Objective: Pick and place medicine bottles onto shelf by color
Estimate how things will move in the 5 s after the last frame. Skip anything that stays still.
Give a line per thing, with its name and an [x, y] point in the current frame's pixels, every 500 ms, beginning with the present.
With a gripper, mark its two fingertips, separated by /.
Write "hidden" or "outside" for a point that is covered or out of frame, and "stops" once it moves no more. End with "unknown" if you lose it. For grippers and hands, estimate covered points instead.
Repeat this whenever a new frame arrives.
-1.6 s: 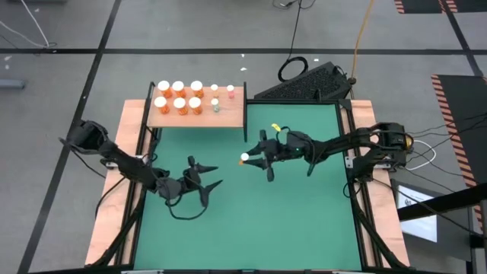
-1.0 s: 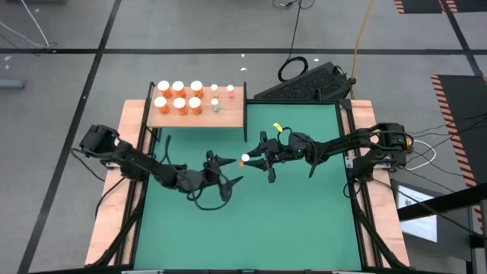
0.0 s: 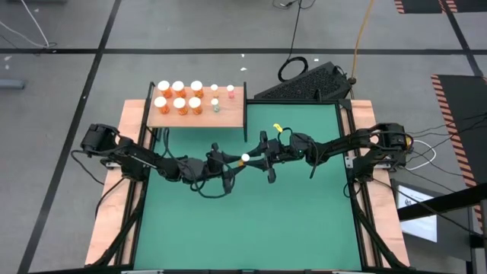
small yellow medicine bottle with white cap: [243, 160] [243, 158] [243, 157] [244, 159] [244, 162] [244, 164] [244, 165] [243, 164] [241, 160] [240, 157] [235, 133]
robot's left gripper: [243, 157]/[246, 165] [243, 159]/[245, 164] [243, 158]/[245, 163] [243, 158]/[245, 164] [244, 162]/[246, 168] [244, 163]/[246, 170] [243, 165]/[245, 171] [242, 166]/[244, 172] [242, 166]/[244, 172] [236, 167]/[240, 178] [211, 166]/[218, 177]
robot's right gripper: [243, 162]/[243, 157] [244, 164]/[243, 156] [253, 166]/[251, 149] [247, 162]/[247, 145] [246, 166]/[245, 152] [246, 165]/[245, 155] [242, 170]/[241, 160] [242, 172]/[241, 161] [242, 169]/[242, 162] [242, 165]/[242, 159] [234, 132]/[234, 126]

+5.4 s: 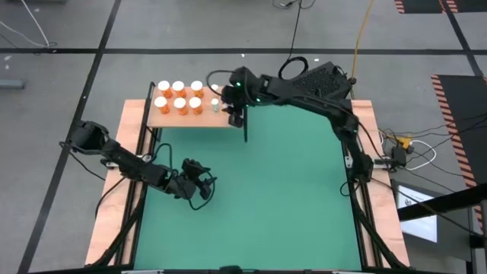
robot's left gripper: [210, 169]/[217, 178] [212, 174]/[217, 183] [217, 173]/[221, 183] [217, 173]/[222, 183] [217, 173]/[222, 183] [220, 171]/[223, 182] [211, 156]/[212, 159] [212, 155]/[212, 156] [212, 145]/[213, 146] [214, 151]/[214, 152] [209, 155]/[209, 155]
robot's right gripper: [224, 111]/[224, 105] [232, 105]/[233, 100] [231, 110]/[232, 105] [228, 110]/[229, 104] [225, 109]/[226, 101] [229, 106]/[230, 97] [246, 129]/[247, 120] [278, 140]/[279, 132] [288, 142]/[288, 141] [291, 146]/[291, 146] [293, 152]/[293, 152]

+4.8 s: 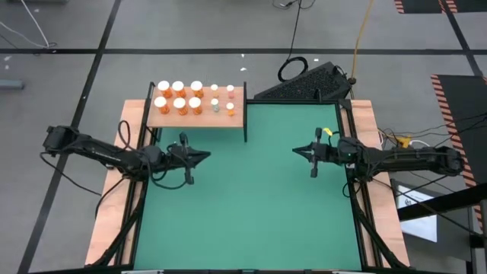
robot's left gripper: [212, 154]/[212, 154] [209, 156]/[209, 156] [208, 154]/[208, 154] [208, 155]/[208, 155] [208, 155]/[208, 156] [207, 154]/[207, 155] [206, 153]/[206, 154] [206, 154]/[206, 154] [200, 152]/[200, 152] [196, 151]/[196, 151] [192, 152]/[192, 152]
robot's right gripper: [292, 149]/[292, 149] [296, 154]/[296, 154] [297, 158]/[297, 158] [299, 159]/[299, 159] [305, 156]/[305, 156] [306, 168]/[306, 168] [309, 178]/[309, 178] [306, 171]/[306, 171] stops

